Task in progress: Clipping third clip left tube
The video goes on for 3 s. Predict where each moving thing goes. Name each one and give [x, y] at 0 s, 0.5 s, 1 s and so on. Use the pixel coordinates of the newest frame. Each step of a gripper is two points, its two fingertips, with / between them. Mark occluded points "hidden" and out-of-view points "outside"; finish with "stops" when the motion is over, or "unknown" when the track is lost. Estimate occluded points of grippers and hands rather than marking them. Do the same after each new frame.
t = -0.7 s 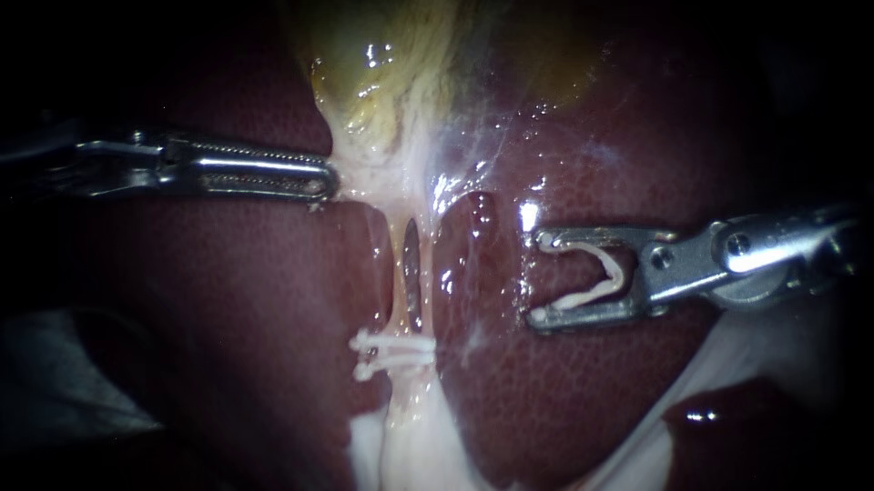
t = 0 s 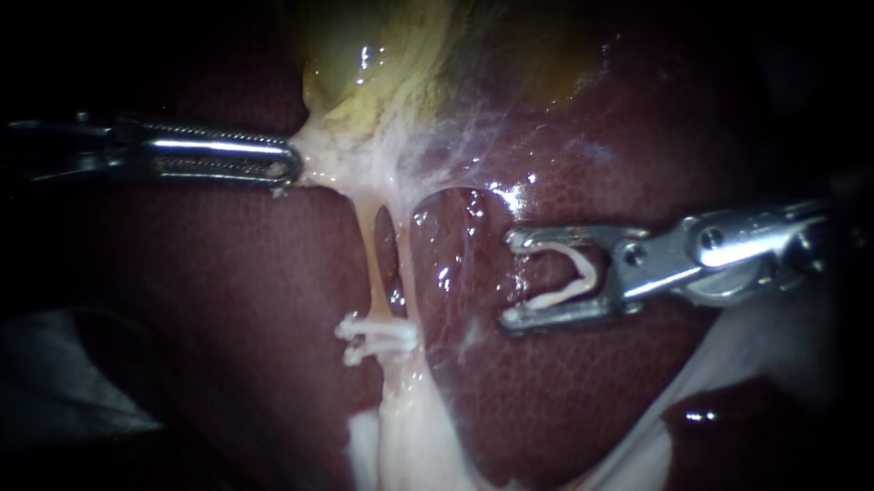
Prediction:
white surgical clip: [557, 277] [447, 276] [421, 269] [393, 273] [370, 276] [368, 270] [369, 262]
right gripper: [508, 237]/[503, 322] [403, 240]/[391, 315] [382, 239]/[371, 303] [351, 245]/[344, 307] [323, 249]/[321, 310] [318, 249]/[316, 296] [318, 256]/[318, 273]

